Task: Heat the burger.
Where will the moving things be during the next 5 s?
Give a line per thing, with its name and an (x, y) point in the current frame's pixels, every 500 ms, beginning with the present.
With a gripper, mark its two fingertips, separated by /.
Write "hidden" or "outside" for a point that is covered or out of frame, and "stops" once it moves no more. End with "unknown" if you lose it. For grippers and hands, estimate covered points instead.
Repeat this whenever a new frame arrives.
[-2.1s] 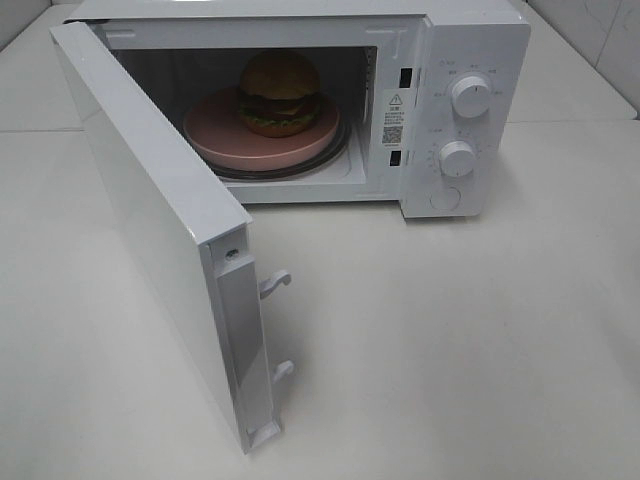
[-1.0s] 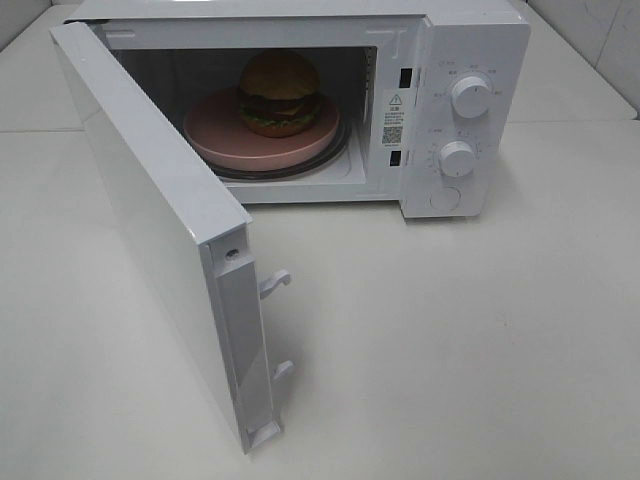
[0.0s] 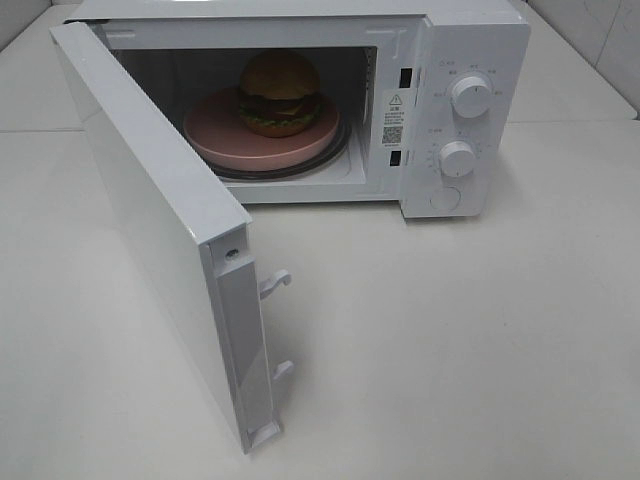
left gripper: outside outside outside outside outside outside outside outside (13, 147)/(18, 159) (52, 162)/(57, 175) (96, 186)/(101, 198)

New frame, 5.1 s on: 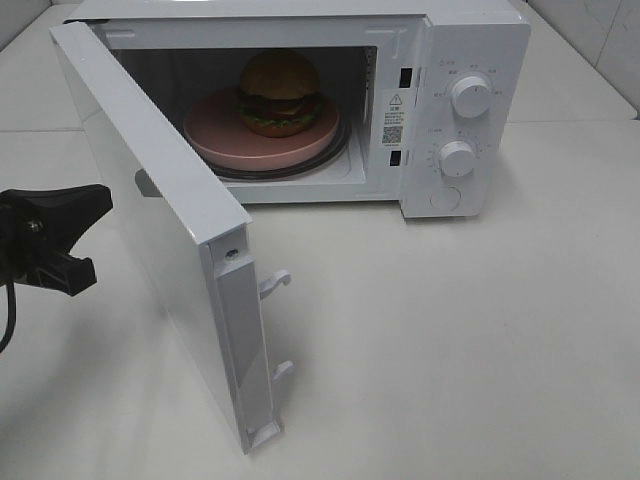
white microwave door: (168, 226) (168, 226) (200, 206) (217, 193) (238, 170) (246, 158) (250, 146) (251, 131) (251, 125) stops
left gripper: (105, 191)/(110, 203) (121, 205)/(125, 217) (130, 194)/(134, 206) (170, 180)/(174, 192) (181, 199)/(184, 210) (185, 157)/(189, 168) (195, 136)/(201, 146) (231, 132)/(237, 141) (267, 127)/(273, 134) (293, 121)/(299, 127) (320, 115)/(326, 121)

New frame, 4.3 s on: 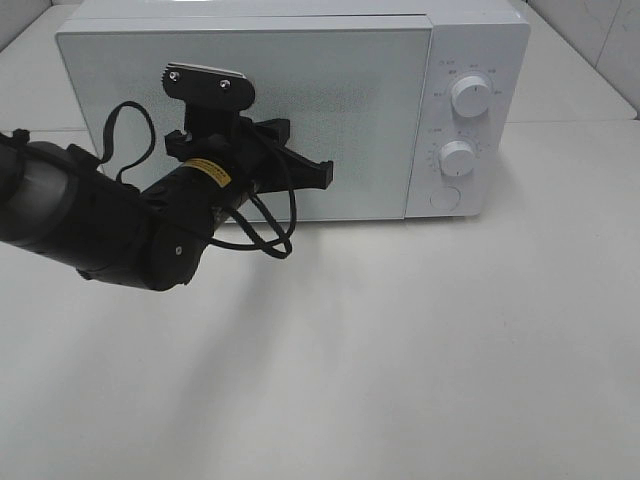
left gripper: (282, 123)/(288, 130) (309, 117)/(315, 123) (336, 111)/(343, 117) (384, 158)/(394, 168) (340, 213)/(350, 220) (296, 268)/(307, 272) (203, 299)/(214, 302) (60, 350)/(71, 349) outside outside outside

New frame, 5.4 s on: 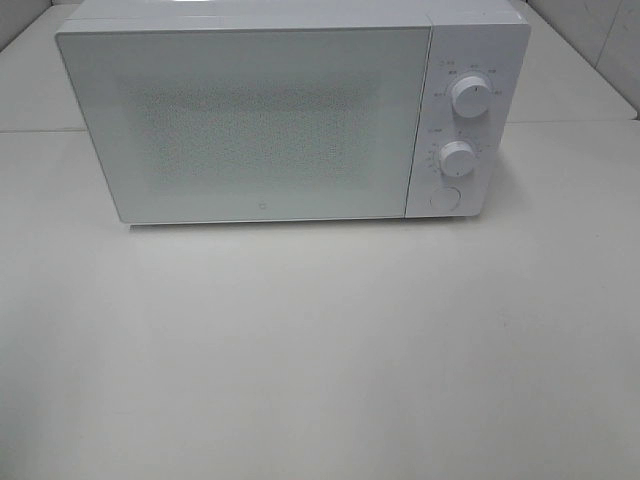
right gripper: outside outside outside outside outside outside outside (572, 103)/(633, 116) (512, 156)/(580, 170) (465, 172)/(534, 184) (431, 172)/(499, 180)

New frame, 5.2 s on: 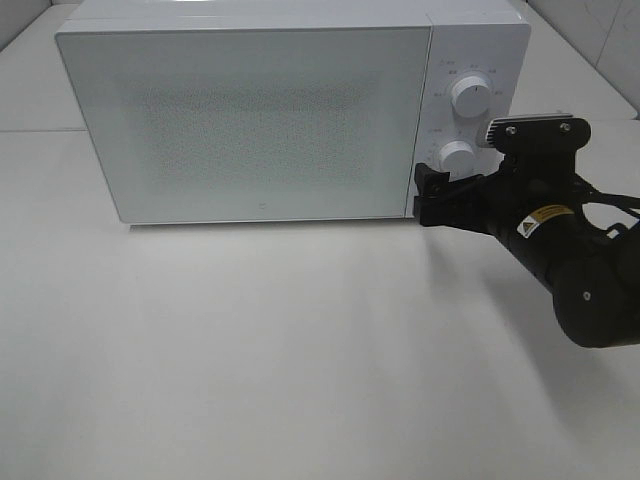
right gripper: (421, 172)/(488, 179) (415, 166)/(481, 174) (416, 164)/(481, 171) (417, 162)/(480, 168) (424, 160)/(482, 165) (433, 160)/(482, 163) (438, 159)/(479, 160) (441, 171)/(477, 149) (446, 179)/(462, 143) stops

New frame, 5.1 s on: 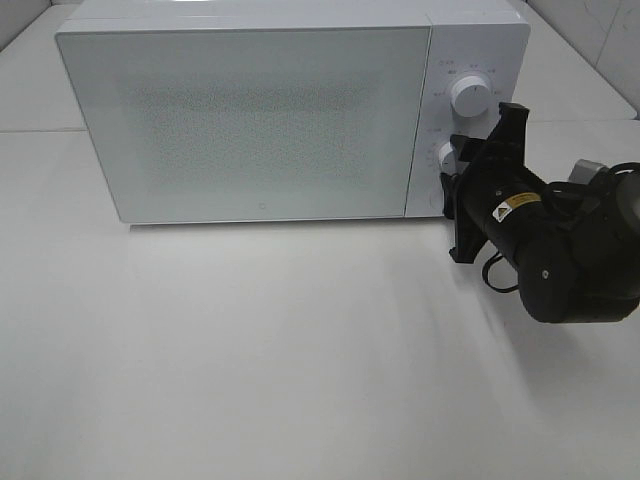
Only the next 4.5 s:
right gripper: (447, 180)/(458, 142) (447, 180)/(458, 142) (443, 182)/(455, 142) (444, 186)/(458, 137) (452, 188)/(470, 131) (515, 174)/(519, 111) (579, 142)/(560, 78) (506, 151)/(503, 127) (564, 218)/(566, 196) outside

